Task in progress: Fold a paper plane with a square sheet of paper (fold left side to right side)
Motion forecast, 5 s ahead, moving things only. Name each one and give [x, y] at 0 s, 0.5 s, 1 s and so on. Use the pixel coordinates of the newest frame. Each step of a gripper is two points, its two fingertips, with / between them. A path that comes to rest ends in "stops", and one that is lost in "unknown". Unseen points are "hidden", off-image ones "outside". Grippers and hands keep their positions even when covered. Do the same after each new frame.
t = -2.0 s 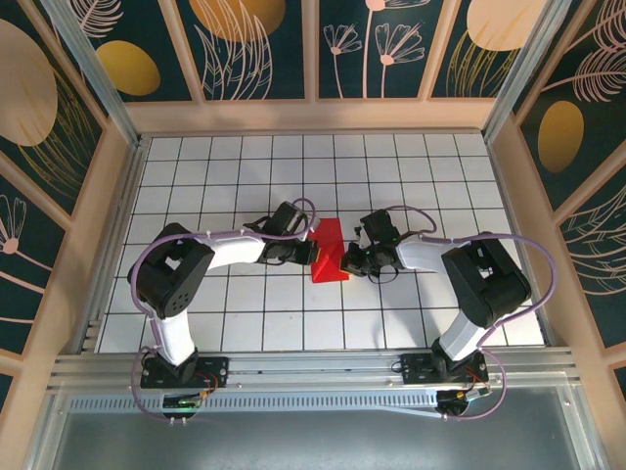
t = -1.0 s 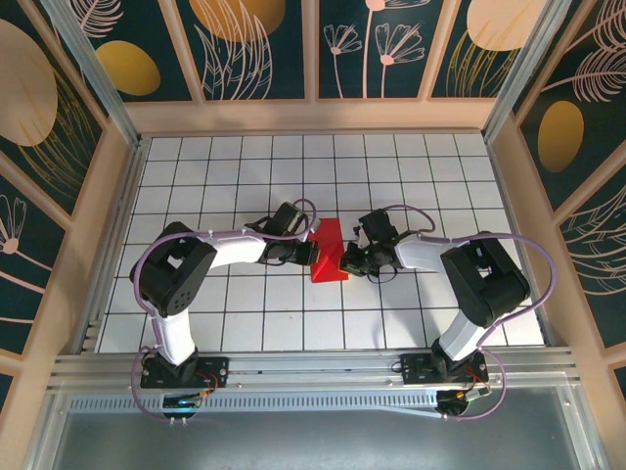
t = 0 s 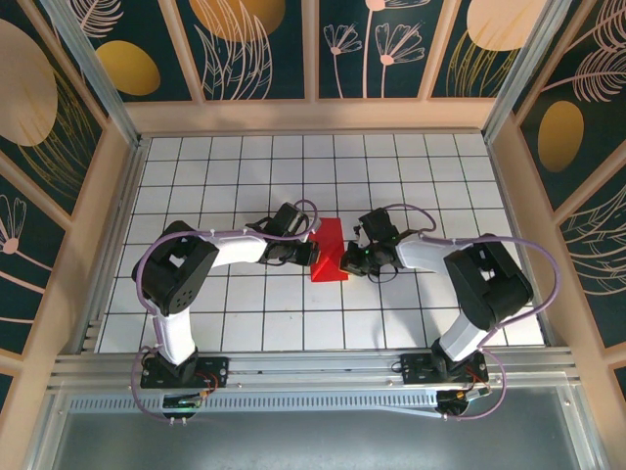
robot's left gripper: [315, 257]/[315, 257] [315, 257]/[315, 257] [315, 256]/[315, 256] [314, 256]/[314, 256] [314, 256]/[314, 256] [311, 253]/[314, 254] [312, 247]/[314, 248] [318, 266]/[318, 266] [318, 271]/[319, 271] stops
robot's right gripper: [342, 269]/[342, 269] [331, 255]/[331, 255] [324, 255]/[324, 255] [326, 257]/[326, 257] stops

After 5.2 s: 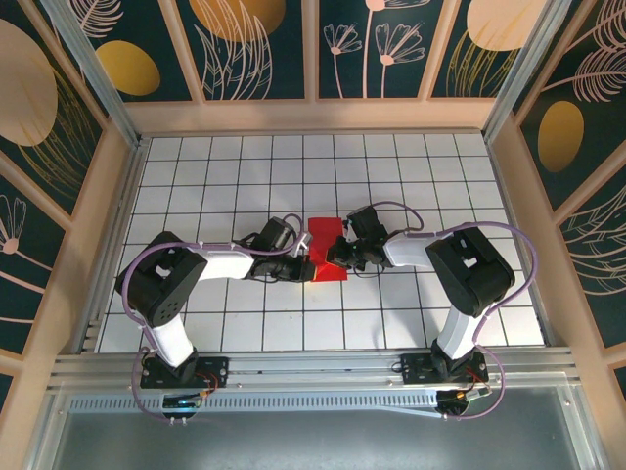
robot's right gripper: [328, 261]/[328, 261] [327, 261]/[327, 261] [328, 252]/[328, 252] [319, 261]/[320, 261] [320, 263]/[321, 263] [324, 261]/[324, 261] [334, 253]/[334, 253] [343, 247]/[343, 247] [352, 236]/[352, 236] [333, 251]/[333, 251] [333, 252]/[334, 252]

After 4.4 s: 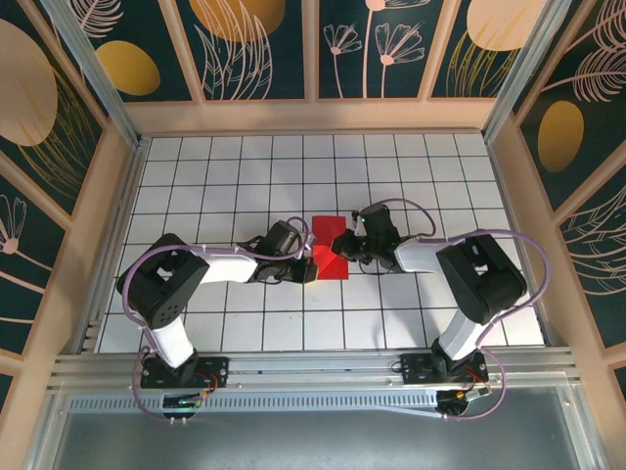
robot's left gripper: [314, 274]/[314, 274] [314, 274]/[314, 274] [321, 263]/[321, 263] [327, 264]/[327, 264] [328, 265]/[328, 265] [327, 265]/[327, 265] [325, 265]/[325, 265] [320, 270]/[320, 270] [313, 277]/[313, 277] [300, 278]/[300, 278] [298, 251]/[308, 251]
robot's right gripper: [332, 248]/[332, 248] [333, 252]/[334, 252] [333, 253]/[333, 253] [333, 253]/[333, 253] [333, 253]/[333, 253] [333, 253]/[333, 253] [333, 253]/[333, 253] [332, 253]/[332, 253] [331, 253]/[331, 253] [330, 250]/[333, 252] [341, 222]/[361, 230]

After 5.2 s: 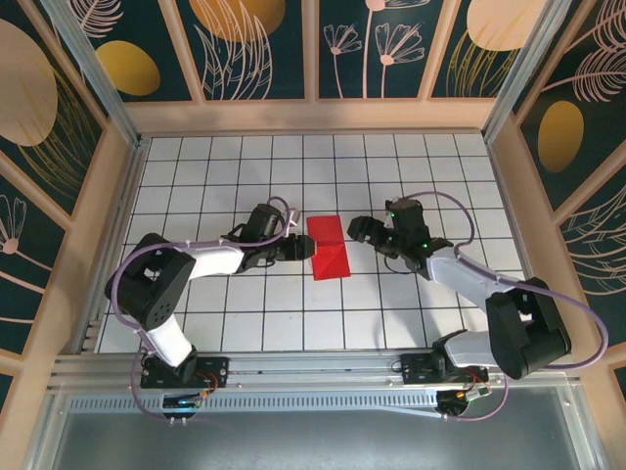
red folded paper: [329, 248] [329, 248] [327, 246] [326, 242] [323, 241] [324, 242] [324, 243] [331, 232] [365, 179] [376, 157] [371, 157]
robot's left gripper: [304, 248]/[314, 248] [311, 249]/[316, 248] [314, 248]/[314, 248] [310, 239]/[310, 239] [308, 240]/[308, 240] [306, 243]/[306, 243] [305, 246]/[307, 246] [286, 222]/[301, 220] [270, 192]/[294, 192] [311, 170]/[318, 176] [345, 178]/[348, 185]
robot's right gripper: [352, 229]/[373, 239] [353, 231]/[374, 241] [349, 231]/[368, 241] [331, 238]/[347, 245] [320, 233]/[335, 239] [314, 232]/[326, 237] [314, 238]/[322, 242] [322, 234]/[322, 234] [362, 181]/[362, 181] [380, 165]/[380, 165] [372, 169]/[372, 169]

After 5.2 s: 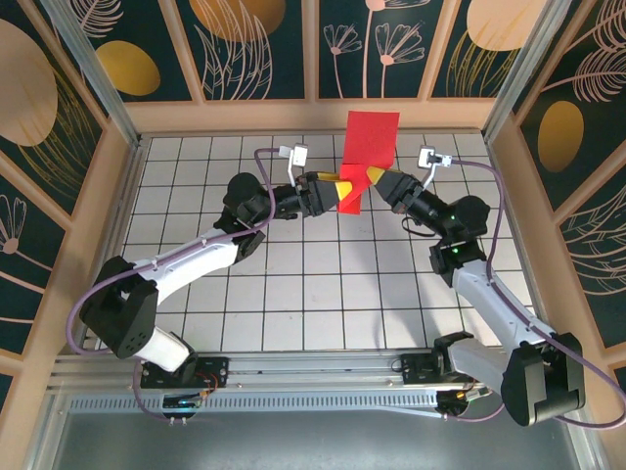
red folded paper: [367, 159] [366, 162] [359, 166] [331, 176] [306, 195] [288, 227] [302, 246] [314, 248] [319, 250] stops
robot's left gripper: [347, 179]/[350, 185] [347, 177]/[348, 178] [340, 181]/[340, 181] [312, 180]/[312, 180] [297, 211]/[297, 211] [286, 233]/[286, 233] [306, 245]/[306, 245] [323, 249]/[329, 249] [317, 238]/[329, 235] [293, 227]/[304, 222] [287, 224]/[299, 222]
robot's right gripper: [369, 170]/[369, 170] [368, 172]/[368, 172] [376, 176]/[385, 176] [400, 190]/[428, 199] [416, 209]/[450, 224] [417, 216]/[451, 230] [416, 221]/[450, 235] [414, 223]/[448, 236] [402, 226]/[433, 237] [362, 238]/[372, 243] [337, 252]/[337, 252]

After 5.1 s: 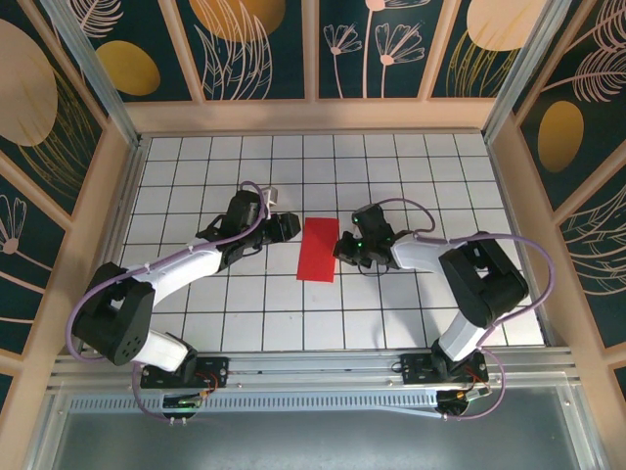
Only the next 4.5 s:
red folded paper: [319, 250] [318, 249] [316, 248] [316, 247] [316, 247] [316, 247] [312, 245] [307, 244] [301, 242] [300, 243]
robot's left gripper: [286, 225]/[298, 223] [288, 232]/[299, 230] [294, 251]/[304, 248] [295, 258]/[305, 255] [298, 257]/[307, 255] [299, 254]/[308, 251] [303, 251]/[304, 251] [298, 252]/[298, 252] [293, 248]/[293, 248] [294, 248]/[294, 248]
robot's right gripper: [335, 254]/[336, 254] [334, 256]/[334, 256] [332, 254]/[332, 254] [332, 254]/[332, 254] [331, 254]/[332, 254] [331, 254]/[332, 254] [331, 253]/[331, 253] [335, 229]/[352, 230] [316, 261]/[338, 248] [300, 280]/[318, 261]

